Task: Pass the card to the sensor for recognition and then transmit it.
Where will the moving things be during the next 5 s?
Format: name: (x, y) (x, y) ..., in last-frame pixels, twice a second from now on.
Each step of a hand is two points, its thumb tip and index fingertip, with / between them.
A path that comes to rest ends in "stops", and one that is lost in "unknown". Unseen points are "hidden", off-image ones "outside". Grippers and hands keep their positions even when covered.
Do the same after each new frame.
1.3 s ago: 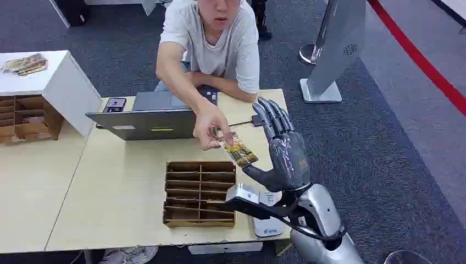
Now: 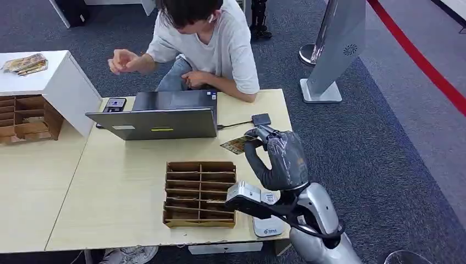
yellow printed card: (239, 144) (242, 168) (246, 191) (249, 211) (249, 216) (251, 215) (253, 213) (260, 208) stops
robot hand: (248, 145)/(246, 134) (252, 168)/(250, 156) (255, 190)/(254, 177) (258, 209)/(257, 196) (257, 213)/(255, 201) (259, 213)/(257, 200) (261, 211)/(259, 199) (268, 206)/(266, 194) stops
human hand on the left: (122, 67)/(114, 71) (124, 78)/(111, 80) (126, 89)/(108, 90) (128, 98)/(106, 98) (130, 97)/(109, 99) (124, 96)/(108, 103) (116, 96)/(109, 107) (115, 93)/(106, 101) stops

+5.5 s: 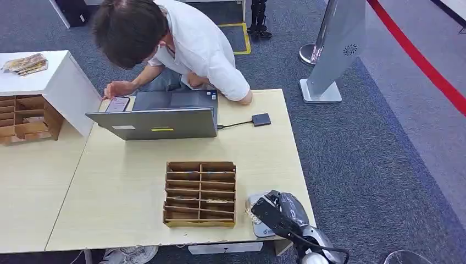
yellow printed card: (261, 208) (264, 207) (267, 206) (269, 206) (272, 201) (275, 193) (276, 172) (278, 151) (263, 137) (246, 121) (244, 115)
robot hand: (268, 206)/(266, 195) (271, 205)/(269, 194) (274, 204)/(272, 193) (277, 204)/(274, 193) (280, 200)/(277, 190) (283, 193)/(280, 183) (284, 173)/(283, 162) (285, 152)/(287, 141) (271, 139)/(272, 127) (251, 122)/(250, 111) (250, 115)/(249, 104)
human hand on the right: (188, 74)/(192, 85) (188, 75)/(192, 85) (189, 75)/(192, 85) (187, 74)/(191, 85) (180, 74)/(183, 84) (179, 75)/(180, 85) (201, 84)/(196, 94) (222, 94)/(213, 103) (257, 114)/(249, 124) (234, 111)/(248, 139) (235, 117)/(245, 132)

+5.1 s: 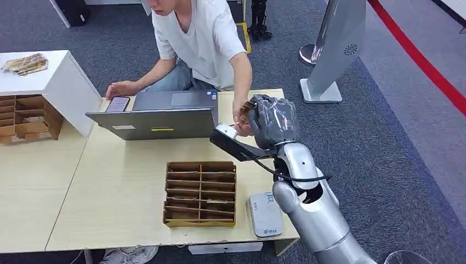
yellow printed card: (245, 114) (201, 78) hidden hidden hidden hidden hidden hidden hidden hidden hidden
robot hand: (250, 114)/(250, 103) (245, 122)/(263, 88) (235, 132)/(261, 82) (234, 154)/(255, 97) (242, 183)/(253, 120) (252, 209)/(249, 144) (225, 232)/(236, 162) (212, 235)/(223, 171) (213, 231)/(215, 176) (215, 230)/(213, 179) (218, 229)/(213, 182)
human hand on the right: (237, 120)/(245, 129) (199, 76)/(194, 87) (187, 72)/(184, 81) (189, 80)/(192, 88) stops

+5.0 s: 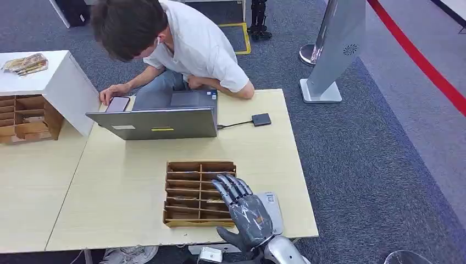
robot hand: (218, 229)/(213, 182) (219, 227)/(213, 184) (219, 225)/(213, 187) (219, 224)/(213, 190) (219, 222)/(213, 191) (219, 220)/(213, 193) (218, 218)/(212, 192) (217, 216)/(211, 189) (216, 214)/(211, 188) (216, 214)/(211, 192) (217, 213)/(211, 195)
human hand on the left: (111, 96)/(106, 104) (112, 95)/(106, 103) (113, 95)/(107, 103) (114, 94)/(107, 101) (115, 92)/(108, 98) (115, 90)/(109, 95) (115, 91)/(109, 97) (114, 94)/(108, 102) stops

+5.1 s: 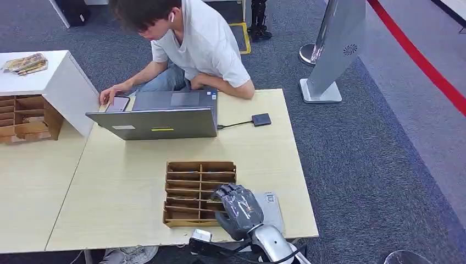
yellow printed card: hidden hidden hidden hidden (170, 69) (194, 90) (224, 116) (234, 130) (232, 133) (232, 120) (227, 78)
yellow printed card: (216, 202) (215, 202) (213, 202) (211, 200) (209, 187) (212, 178) (216, 170) (219, 159) (224, 145) (229, 126) (224, 81)
robot hand: (217, 213)/(211, 196) (218, 209)/(213, 196) (219, 205)/(214, 195) (219, 199)/(215, 192) (220, 184)/(213, 179) (224, 175)/(216, 170) (228, 167)/(220, 162) (232, 156)/(224, 151) (236, 146)/(228, 138) (238, 140)/(235, 119) (234, 152)/(239, 99)
human hand on the right: (191, 79)/(194, 88) (186, 79)/(187, 88) (180, 78)/(181, 88) (174, 76)/(174, 86) (167, 67)/(168, 76) (185, 81)/(181, 95) (209, 100)/(198, 121) (217, 119)/(204, 135) (217, 135)/(204, 139) (224, 125)/(211, 128) (219, 78)/(208, 92)

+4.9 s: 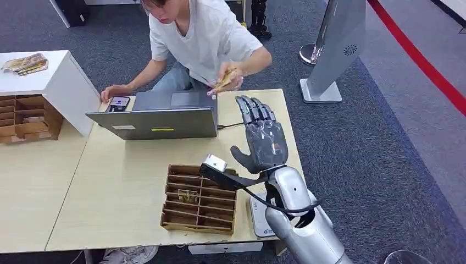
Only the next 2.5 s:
robot hand: (233, 148)/(238, 98) (236, 166)/(242, 106) (240, 185)/(247, 115) (254, 195)/(231, 147) (254, 206)/(226, 163) (256, 211)/(229, 168)
human hand on the left: (114, 94)/(104, 101) (147, 89)/(142, 100) (181, 85)/(179, 98) (136, 85)/(122, 88) (133, 97)/(112, 98) (133, 98)/(111, 98)
human hand on the right: (221, 78)/(209, 93) (211, 77)/(206, 89) (200, 77)/(203, 86) stops

